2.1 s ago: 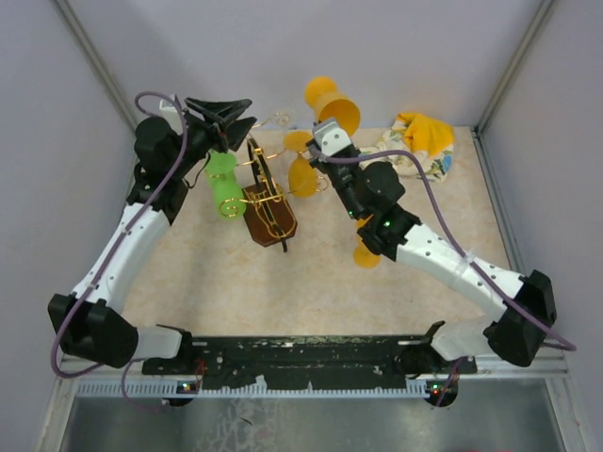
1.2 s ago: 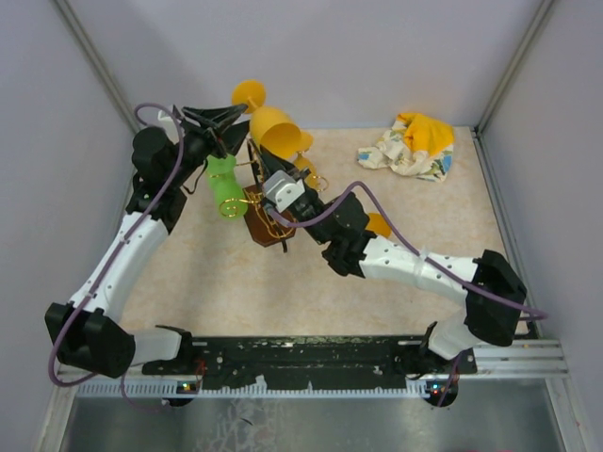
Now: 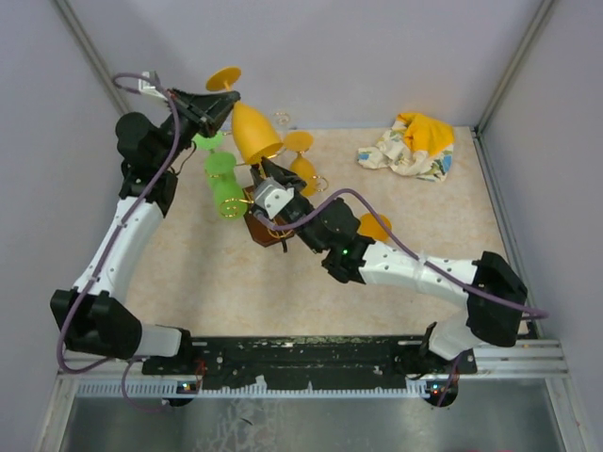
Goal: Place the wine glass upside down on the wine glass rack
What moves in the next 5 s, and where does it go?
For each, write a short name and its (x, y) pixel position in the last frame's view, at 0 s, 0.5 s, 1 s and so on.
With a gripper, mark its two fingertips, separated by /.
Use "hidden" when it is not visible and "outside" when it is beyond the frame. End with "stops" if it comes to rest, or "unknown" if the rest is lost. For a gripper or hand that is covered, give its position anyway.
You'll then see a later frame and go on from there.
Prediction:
orange plastic wine glass: (252, 127) (229, 145) (247, 196) (264, 242) (264, 251) (256, 244) (253, 242) (247, 240) (237, 234) (249, 238) (250, 239)
robot's left gripper: (235, 93)/(235, 93) (216, 106)/(216, 106) (237, 159)/(237, 159) (275, 227)/(275, 227) (264, 227)/(264, 227) (257, 222)/(257, 222) (253, 221)/(253, 221) (250, 215)/(250, 215) (229, 212)/(229, 212) (242, 219)/(242, 219) (234, 216)/(251, 225)
robot's right gripper: (252, 167)/(261, 157) (306, 129)/(330, 117) (321, 130)/(360, 116) (335, 118)/(375, 108) (336, 124)/(376, 113) (335, 132)/(373, 120) stops

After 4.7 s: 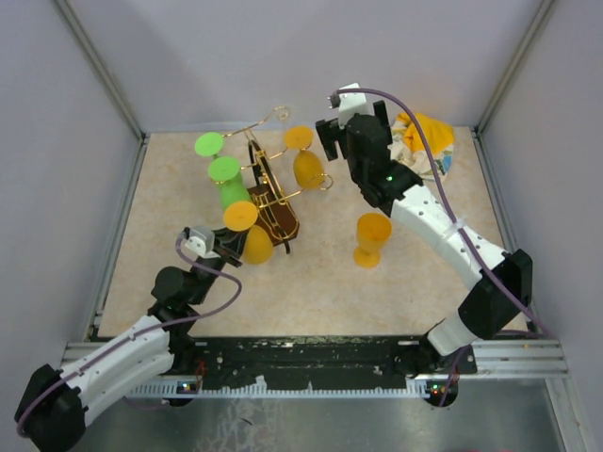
orange plastic wine glass: (372, 235) (372, 235) (372, 235) (372, 235) (372, 235) (372, 235) (372, 235) (370, 236) (384, 164) (370, 115) (330, 111)
robot's left gripper: (248, 220)/(250, 221) (230, 218)/(248, 227) (238, 229)/(250, 235) (202, 225)/(217, 225) (174, 210)/(194, 205) (181, 162)/(204, 159) (233, 116)/(258, 120) (261, 104)/(284, 111) (275, 95)/(302, 100) (272, 95)/(286, 84) (285, 104)/(284, 87)
robot's right gripper: (335, 133)/(373, 121) (335, 134)/(372, 122) (336, 138)/(373, 125) (338, 139)/(375, 127) (365, 152)/(402, 144) (379, 181)/(413, 174) (378, 217)/(407, 210) (387, 227)/(389, 226) (402, 167)/(403, 167) (400, 104)/(401, 104) (351, 108)/(351, 108)

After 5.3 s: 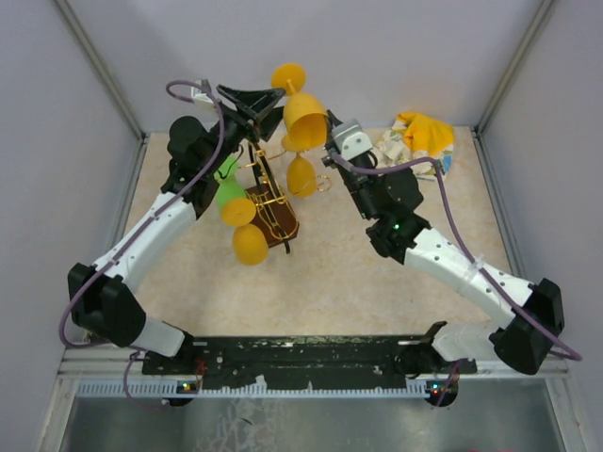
orange plastic wine glass: (302, 115) (288, 120) (284, 123) (288, 122) (300, 144) (314, 181) (320, 218) (316, 224) (313, 225) (313, 221) (313, 215)
robot's left gripper: (284, 106)/(282, 89) (281, 103)/(278, 88) (279, 98)/(278, 91) (276, 92)/(276, 92) (282, 102)/(282, 102) (330, 177)/(330, 177) (328, 198)/(328, 198) (312, 202)/(312, 202) (317, 202)/(317, 202) (314, 196)/(314, 196) (312, 190)/(312, 190)
robot's right gripper: (326, 110)/(326, 110) (311, 116)/(312, 116) (305, 122)/(306, 121) (301, 137)/(317, 126) (350, 117)/(390, 105) (388, 108)/(431, 104) (391, 114)/(434, 110) (391, 122)/(432, 118) (390, 125)/(431, 121) (393, 125)/(434, 121) (398, 125)/(439, 121)

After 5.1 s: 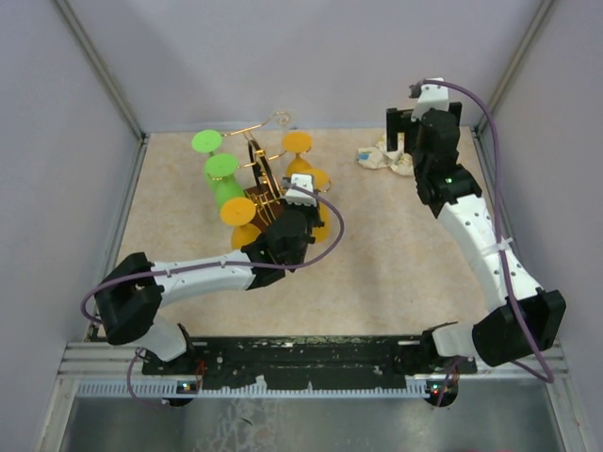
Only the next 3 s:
orange plastic wine glass: (314, 214) (318, 210) (323, 211) (324, 210) (320, 205) stops
robot's left gripper: (313, 189)/(313, 189) (321, 186)/(321, 186) (331, 186)/(331, 186) (331, 196)/(331, 196) (314, 198)/(333, 205) (309, 200)/(346, 214) (300, 189)/(341, 200)

